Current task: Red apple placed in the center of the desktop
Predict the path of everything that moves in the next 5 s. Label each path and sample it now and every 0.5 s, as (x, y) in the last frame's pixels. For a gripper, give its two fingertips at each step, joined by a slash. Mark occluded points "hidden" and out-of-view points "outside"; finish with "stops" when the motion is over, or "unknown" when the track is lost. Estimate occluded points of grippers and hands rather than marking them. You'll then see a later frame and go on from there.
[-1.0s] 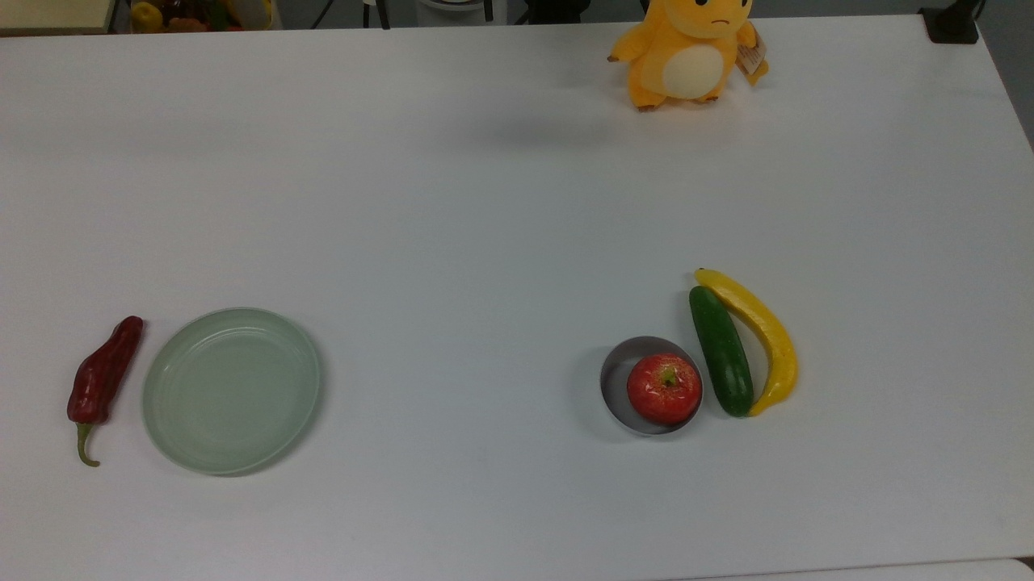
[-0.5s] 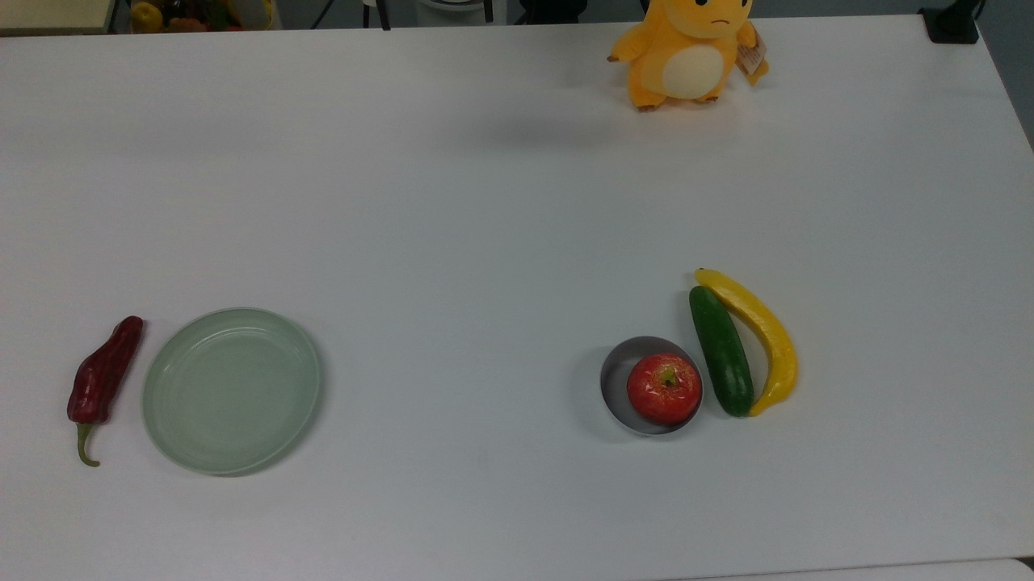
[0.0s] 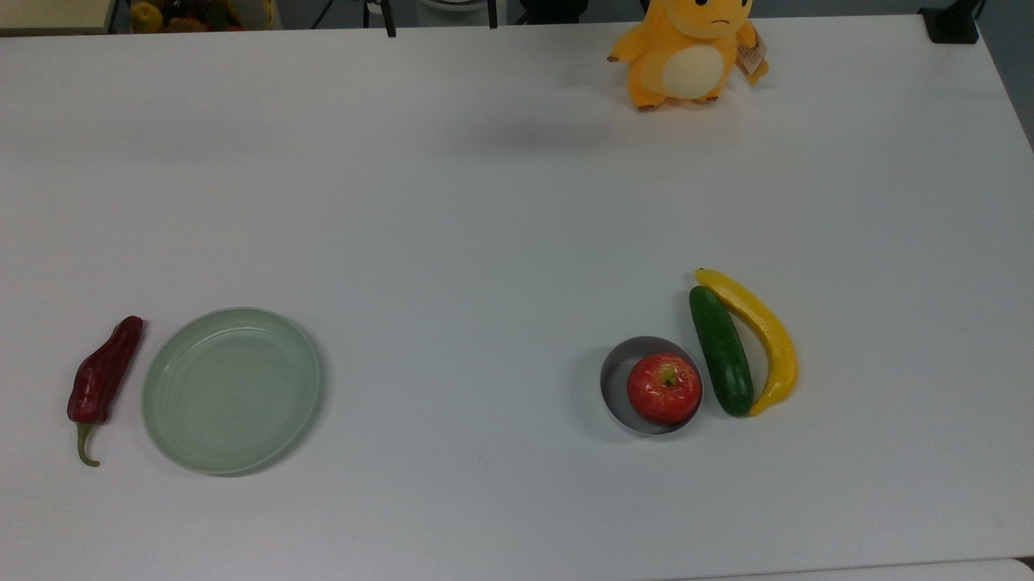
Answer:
red apple: (664, 389) (664, 389) (664, 389) (664, 389) (664, 389) (664, 389) (664, 389) (664, 387) (666, 389) (667, 389) (659, 350)
gripper: (396, 31)/(487, 24) (416, 113)/(508, 105) (498, 221)/(588, 210) (566, 297)/(649, 282) (602, 343)/(681, 328) (614, 376)/(690, 361) (625, 384)/(699, 368) (627, 392)/(700, 375) (638, 396)/(694, 383) (640, 397)/(695, 383) (633, 361)/(698, 350)

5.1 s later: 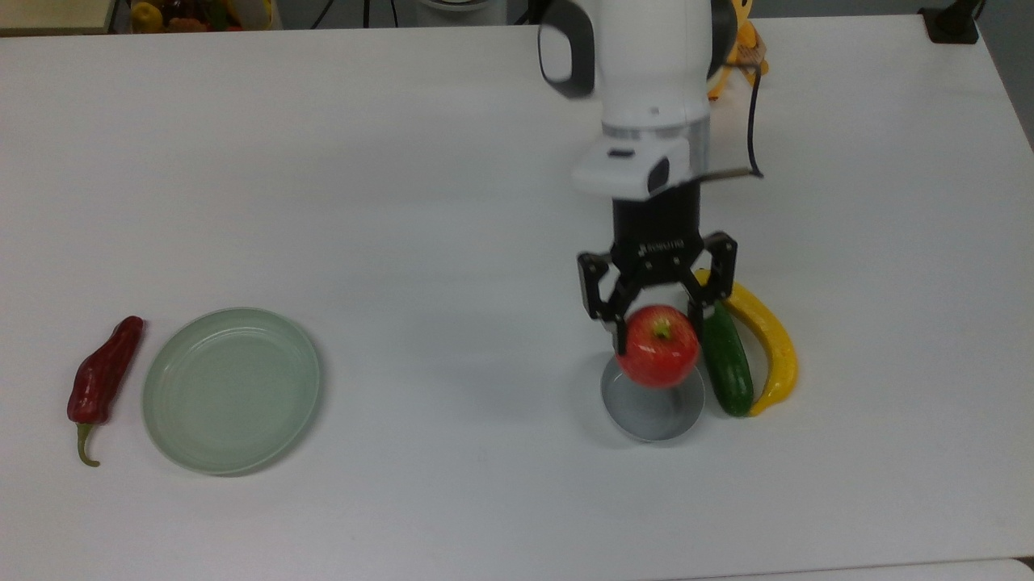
red apple: (658, 345) (586, 225) (508, 143) (446, 121) (416, 144) (404, 178) (402, 197) (401, 196) (396, 191) stops
gripper: (625, 352)/(693, 341) (549, 224)/(625, 221) (465, 132)/(535, 135) (403, 119)/(466, 117) (378, 147)/(436, 147) (373, 183)/(427, 181) (374, 200)/(427, 198) (369, 198)/(431, 196) (359, 194)/(427, 192) (341, 156)/(416, 159) (345, 68)/(432, 72)

